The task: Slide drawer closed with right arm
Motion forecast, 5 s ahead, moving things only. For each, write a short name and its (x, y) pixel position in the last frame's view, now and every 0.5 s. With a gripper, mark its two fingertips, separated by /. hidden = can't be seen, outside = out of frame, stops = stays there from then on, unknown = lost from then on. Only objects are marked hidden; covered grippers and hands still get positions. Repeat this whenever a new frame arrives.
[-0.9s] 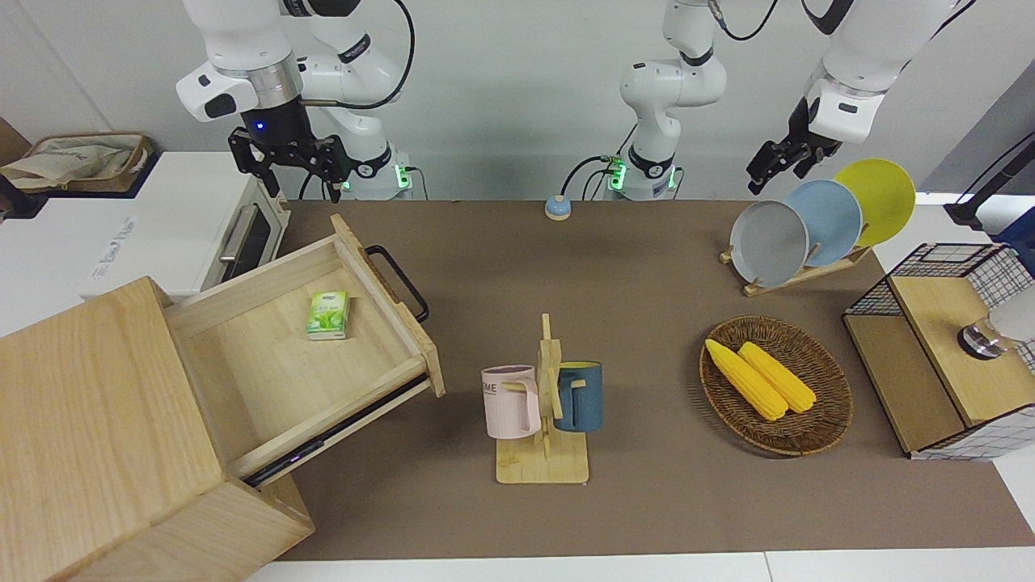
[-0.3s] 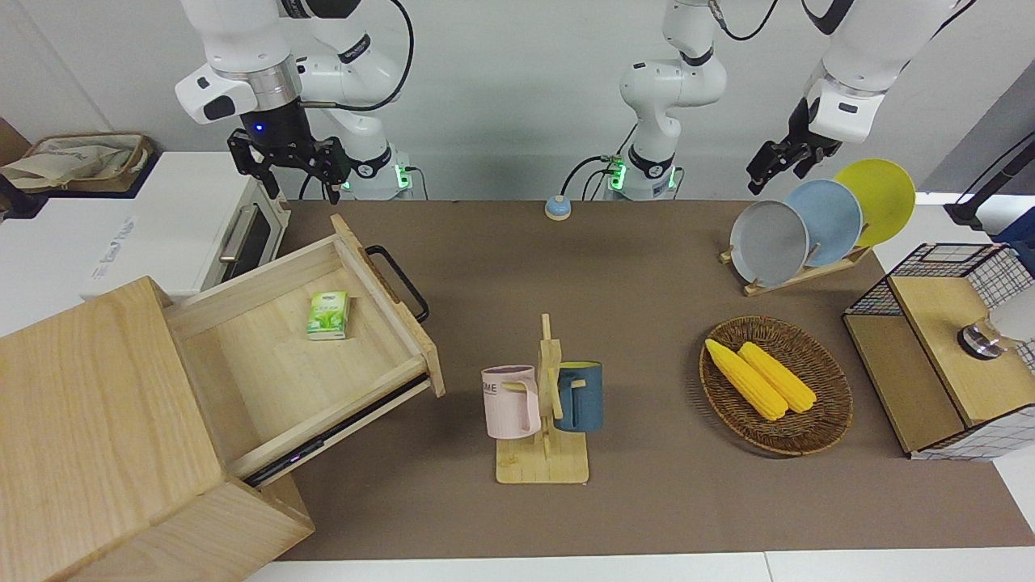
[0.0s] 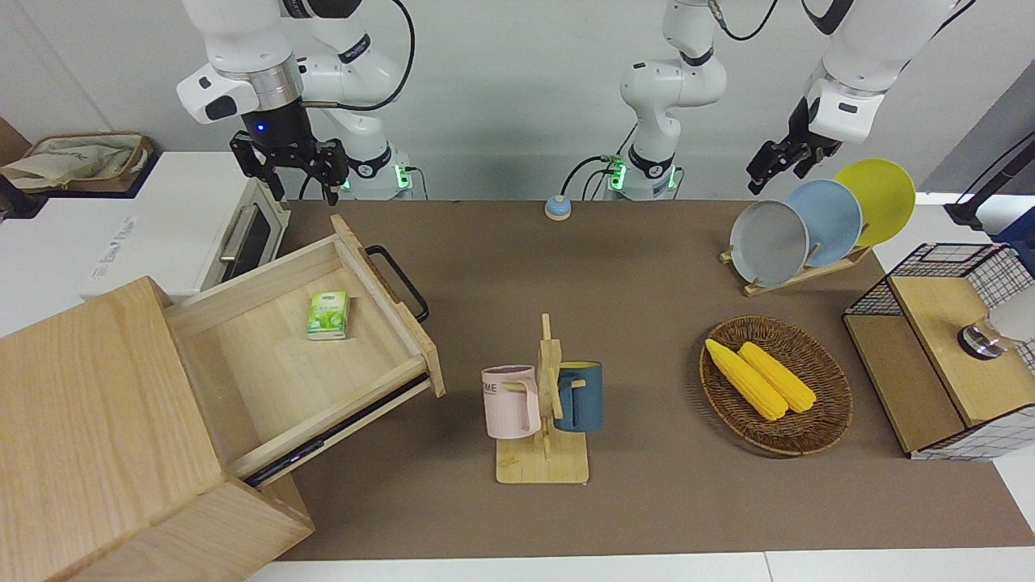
wooden drawer with black handle: (298, 346) (298, 346) (298, 346) (298, 346) (298, 346) (298, 346) (298, 346) (298, 346) (298, 346) (288, 351) (273, 358)
small green box: (328, 315) (328, 315) (328, 315) (328, 315) (328, 315) (328, 315) (328, 315) (328, 315) (328, 315) (318, 319) (302, 326)
left gripper: (280, 199)/(332, 204) (305, 204)/(322, 207) (340, 202)/(348, 204) (377, 199)/(383, 201) (417, 202)/(422, 204) (443, 226)/(448, 226) (445, 244)/(450, 244) (443, 267)/(448, 267) (433, 288)/(438, 288) (419, 304)/(424, 304) (402, 321)/(407, 321)

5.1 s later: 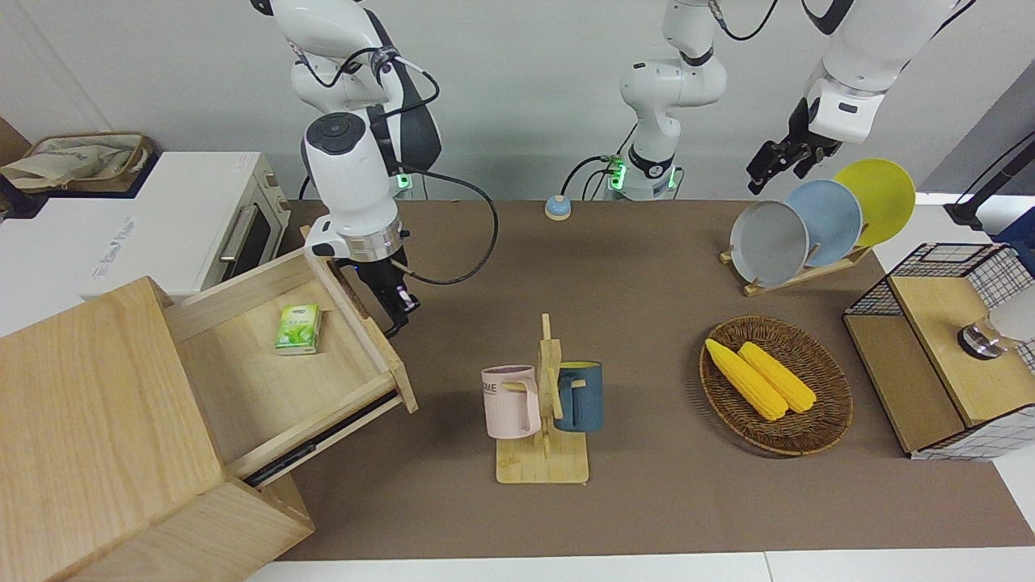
wooden drawer with black handle: (268, 360) (243, 373) (218, 386) (189, 402) (166, 414) (135, 429) (125, 435) stops
small green box: (298, 328) (272, 342) (246, 355) (215, 371) (194, 382) hidden hidden hidden hidden hidden hidden
left gripper: (398, 325)/(403, 325) (373, 339)/(378, 339) (348, 352)/(353, 352) (317, 365)/(322, 365) (296, 374)/(300, 374) (263, 381)/(268, 381) (255, 383)/(260, 383) (264, 376)/(270, 376) (274, 369)/(280, 369) (314, 330)/(328, 337) (291, 272)/(344, 288)

